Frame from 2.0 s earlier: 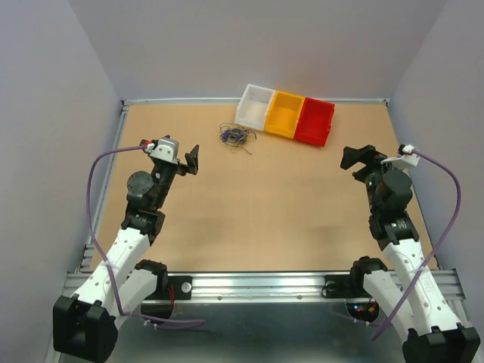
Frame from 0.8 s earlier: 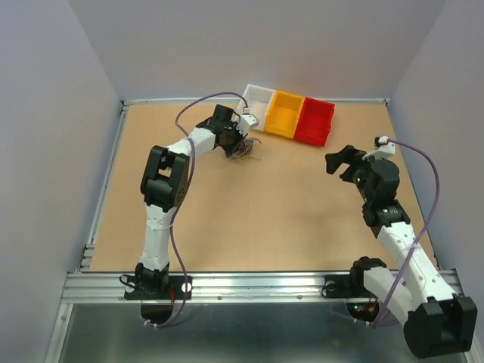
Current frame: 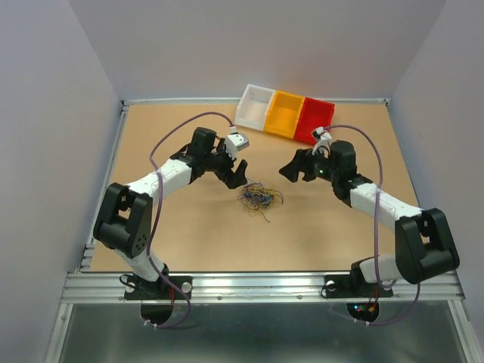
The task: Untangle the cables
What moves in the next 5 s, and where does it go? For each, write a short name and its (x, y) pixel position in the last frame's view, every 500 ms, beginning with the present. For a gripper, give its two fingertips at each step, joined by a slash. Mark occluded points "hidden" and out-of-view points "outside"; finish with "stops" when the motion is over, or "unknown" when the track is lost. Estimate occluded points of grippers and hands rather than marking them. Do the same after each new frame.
tangled cable bundle: (259, 198) (259, 198) (261, 198) (246, 188) (248, 190) (252, 185) (258, 181) (259, 177) (255, 161) (255, 174) (252, 187)
blue cable: (259, 198) (259, 198) (261, 198) (246, 188) (248, 190) (252, 185) (258, 181) (257, 176) (247, 158) (250, 169) (250, 170)
yellow cable: (261, 198) (261, 198) (262, 198) (247, 188) (249, 190) (254, 184) (259, 179) (260, 174) (255, 161) (254, 172) (253, 170)
thin orange-yellow cable: (261, 200) (261, 200) (262, 200) (248, 190) (249, 191) (253, 186) (259, 181) (261, 177) (264, 165) (260, 175) (256, 184)
robot's left gripper: (234, 167)/(247, 182) (246, 170)/(256, 186) (259, 189)/(259, 189) (252, 178)/(252, 178) (252, 180)/(252, 180) (239, 167)/(247, 179) (247, 175)/(256, 187) (245, 171)/(245, 171) (214, 147)/(214, 147) (240, 162)/(240, 162) (251, 153)/(251, 153)
robot's right gripper: (278, 171)/(292, 167) (263, 185)/(274, 179) (271, 176)/(283, 169) (263, 185)/(276, 178) (257, 183)/(257, 182) (259, 174)/(259, 174) (259, 178)/(259, 178) (275, 169)/(275, 169) (344, 162)/(344, 162) (290, 177)/(310, 172) (248, 169)/(263, 160)

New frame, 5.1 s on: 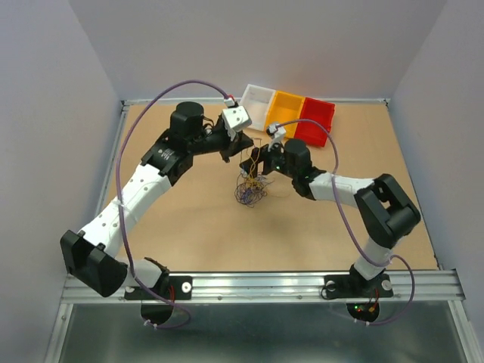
tangled cable bundle: (251, 189) (227, 201) (224, 202) (222, 203) stops
blue cable: (250, 170) (202, 87) (218, 120) (235, 153) (245, 171) (247, 167) (245, 171) (253, 170) (263, 169) (264, 166) (264, 165)
yellow cable: (253, 169) (221, 42) (233, 89) (245, 136) (253, 164) (255, 162) (254, 164) (266, 157) (278, 150) (272, 150) (272, 149)
thin orange-yellow cable: (255, 186) (246, 197) (250, 194) (253, 191) stops
robot's left gripper: (253, 142)/(253, 142) (204, 40)/(204, 40) (236, 131)/(236, 131) (246, 150)/(246, 150) (248, 155)/(248, 155) (246, 154)/(246, 154) (247, 154)/(247, 154) (233, 143)/(240, 150) (220, 138)/(236, 151) (249, 156)/(257, 173) (257, 162)/(261, 171)
robot's right gripper: (240, 165)/(254, 156) (244, 168)/(251, 164) (255, 169)/(270, 160) (253, 177)/(268, 163) (253, 178)/(255, 177) (254, 172)/(261, 166) (247, 181)/(257, 171) (258, 161)/(258, 161) (272, 153)/(272, 153) (268, 153)/(268, 153) (265, 152)/(265, 152)

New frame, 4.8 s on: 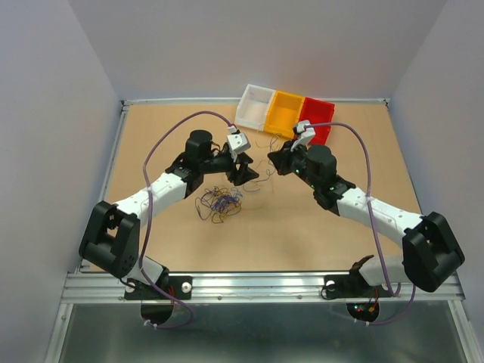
blue cable: (264, 165) (265, 164) (263, 162) (262, 161) (250, 150) (206, 138) (217, 147) (226, 145) (229, 148) (233, 150) (235, 151)
yellow cable: (272, 150) (272, 148) (271, 147) (271, 147) (287, 142) (309, 134) (314, 115) (321, 94) (312, 111) (312, 117) (316, 122)
robot's left gripper: (253, 161)/(259, 175) (259, 163)/(263, 172) (264, 159)/(266, 163) (267, 160)/(267, 160) (255, 149)/(255, 149) (213, 130)/(213, 130) (214, 132)/(214, 132) (222, 133)/(222, 133) (228, 137)/(228, 137) (231, 139)/(231, 139) (234, 140)/(234, 140)
robot's right gripper: (267, 154)/(267, 154) (264, 152)/(264, 152) (262, 154)/(262, 154) (260, 154)/(260, 154) (278, 142)/(278, 142) (305, 145)/(305, 145) (316, 122)/(316, 122) (329, 93)/(329, 93) (313, 116)/(313, 116) (316, 126)/(316, 126) (311, 119)/(318, 123)

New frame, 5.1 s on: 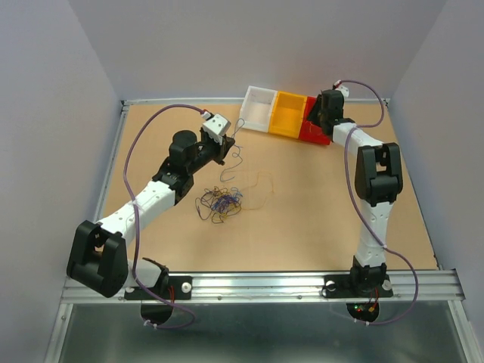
blue cable: (235, 151) (236, 152) (236, 152) (236, 152) (237, 153) (237, 153) (237, 153) (238, 153) (241, 140) (244, 128) (245, 126)
yellow cable: (316, 123) (317, 125) (317, 125) (317, 125) (318, 125) (318, 130) (320, 140) (320, 145) stops
white, yellow and red bin row: (288, 115) (288, 115) (288, 115) (288, 115) (288, 115) (288, 120) (288, 132) (288, 139) stops
robot's left gripper: (234, 140)/(234, 140) (235, 141)/(235, 141) (235, 142)/(235, 142) (235, 143)/(235, 143) (236, 144)/(236, 144) (236, 144)/(236, 144) (235, 144)/(235, 144) (237, 147)/(237, 147) (242, 125)/(242, 125) (246, 105)/(246, 105) (247, 108)/(247, 108)
robot's right gripper: (310, 114)/(320, 119) (300, 112)/(317, 119) (301, 111)/(321, 119) (300, 116)/(321, 122) (298, 107)/(315, 111) (297, 117)/(307, 119) (301, 136)/(306, 136) (295, 138)/(312, 139) (253, 158)/(265, 145) (240, 155)/(247, 142) (243, 157)/(250, 143)

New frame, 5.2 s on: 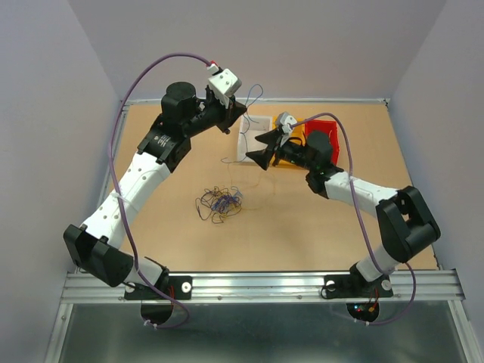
blue cable: (246, 126) (247, 126) (249, 126) (266, 131) (279, 141) (272, 141) (271, 138) (271, 140) (265, 137) (257, 132) (252, 134)
thin orange-yellow cable: (256, 190) (256, 190) (256, 190) (259, 191) (259, 195) (260, 194) (260, 195) (266, 206) (271, 214) stops
robot's left gripper: (247, 108)/(247, 108) (247, 108)/(247, 108) (244, 106)/(244, 106) (244, 114)/(244, 114) (256, 129)/(256, 129) (252, 131)/(252, 131) (249, 131)/(249, 131) (250, 131)/(250, 131) (255, 130)/(255, 130) (250, 128)/(250, 128) (244, 136)/(248, 137)
robot's right gripper: (245, 154)/(252, 140) (241, 155)/(246, 146) (242, 145)/(242, 145) (290, 150)/(290, 150) (318, 147)/(318, 147) (293, 146)/(293, 146) (295, 150)/(295, 150) (294, 154)/(294, 154) (275, 151)/(275, 151) (260, 131)/(260, 131) (259, 125)/(259, 125)

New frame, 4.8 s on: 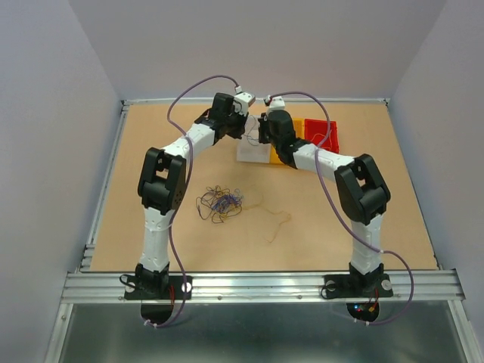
robot's left gripper: (245, 132)/(245, 132) (240, 133)/(249, 138) (229, 125)/(238, 130) (224, 124)/(234, 128) (221, 124)/(232, 129) (238, 131)/(249, 140) (239, 151)/(249, 164) (208, 129)/(221, 138) (209, 129)/(223, 138) stops
robot's right gripper: (260, 128)/(260, 128) (257, 127)/(257, 127) (254, 132)/(254, 132) (254, 132)/(258, 132) (255, 125)/(271, 126) (303, 127)/(315, 130) (277, 153)/(297, 148) (250, 194)/(265, 178) (249, 213)/(261, 196) (250, 210)/(253, 205) (253, 199)/(253, 199)

